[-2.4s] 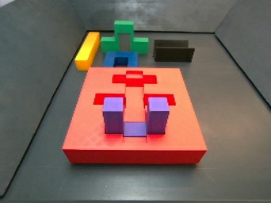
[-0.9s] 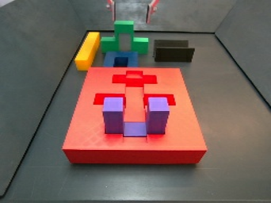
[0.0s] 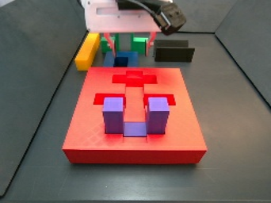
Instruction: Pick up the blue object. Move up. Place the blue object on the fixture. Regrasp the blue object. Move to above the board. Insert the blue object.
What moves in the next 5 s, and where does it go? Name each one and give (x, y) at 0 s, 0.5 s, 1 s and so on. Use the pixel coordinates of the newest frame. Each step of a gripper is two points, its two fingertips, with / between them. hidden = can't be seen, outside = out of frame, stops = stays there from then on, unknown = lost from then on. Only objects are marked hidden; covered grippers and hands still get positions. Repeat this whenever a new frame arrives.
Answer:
blue U-shaped block: (121, 63) (121, 63) (121, 63) (121, 63) (121, 63) (120, 62) (120, 62) (118, 63) (116, 55) (115, 53) (117, 48)
gripper: (145, 54)/(116, 55) (148, 65)/(119, 66) (148, 71)/(120, 72) (148, 71)/(120, 72) (147, 71)/(119, 72) (139, 72)/(127, 72) (138, 69)/(126, 69) (136, 72)/(124, 72) (135, 72)/(122, 72) (134, 59)/(121, 59) (134, 60)/(120, 60)

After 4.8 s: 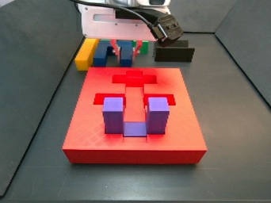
blue U-shaped block: (113, 53) (122, 40) (132, 29) (146, 25) (159, 21) (170, 17) (178, 14) (180, 16) (180, 22) (180, 28) (181, 33)
gripper: (133, 62)/(120, 62) (137, 49)/(123, 48) (154, 34)/(138, 33) (169, 22)/(152, 21) (185, 15)/(168, 15) (196, 12)/(179, 13) (204, 7)/(188, 9) (198, 10)/(184, 10) (198, 18)/(185, 19) (201, 22)/(188, 23) (201, 25)/(188, 26)

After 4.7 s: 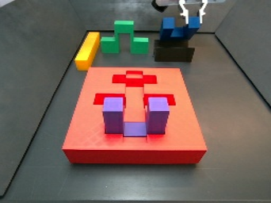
blue U-shaped block: (179, 29) (182, 35) (181, 36) (181, 38) (179, 40) (177, 42) stops
gripper: (200, 23)/(187, 24) (203, 26)/(190, 28) (201, 27)/(188, 29) (200, 33)/(188, 34) (198, 35)/(186, 36) (197, 37)/(184, 38) (205, 39)/(178, 40) (210, 27)/(181, 28) (220, 11)/(190, 12) (229, 6)/(199, 7) (236, 2)/(205, 5)

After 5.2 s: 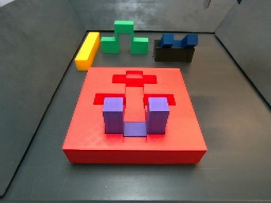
blue U-shaped block: (178, 43) (178, 43) (178, 43) (178, 43) (178, 43) (178, 43) (178, 43) (178, 43) (178, 43) (181, 41) (184, 38)
gripper: (238, 0)/(207, 4) outside/(209, 4) (235, 5)/(202, 9) (226, 10)/(194, 13) (220, 26)/(190, 27) (216, 34)/(188, 35) (213, 40)/(185, 40) (210, 41)/(184, 40) (207, 43)/(181, 42) (200, 42)/(188, 42) (202, 40)/(190, 39)

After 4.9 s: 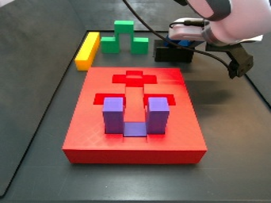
blue U-shaped block: (184, 38) (183, 37) (184, 36) (192, 9) hidden hidden hidden hidden (107, 1) (117, 7) (127, 14)
gripper: (202, 40)/(190, 39) (201, 39)/(189, 38) (202, 38)/(190, 37) outside outside outside outside outside outside outside outside

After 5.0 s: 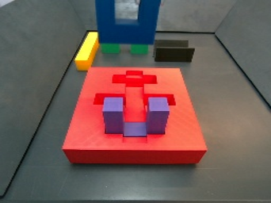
blue U-shaped block: (127, 14) (132, 29) (135, 41) (136, 46) (137, 52) (138, 56) (137, 57) (132, 57) (133, 56) (140, 58) (138, 59)
gripper: outside (162, 27)/(141, 26) (163, 34)/(144, 34) (163, 51)/(145, 51) (165, 46)/(147, 46) (163, 52)/(146, 52) (163, 50)/(145, 51) (156, 50)/(139, 51) (159, 50)/(141, 50) (165, 52)/(147, 53) (164, 54)/(146, 54)

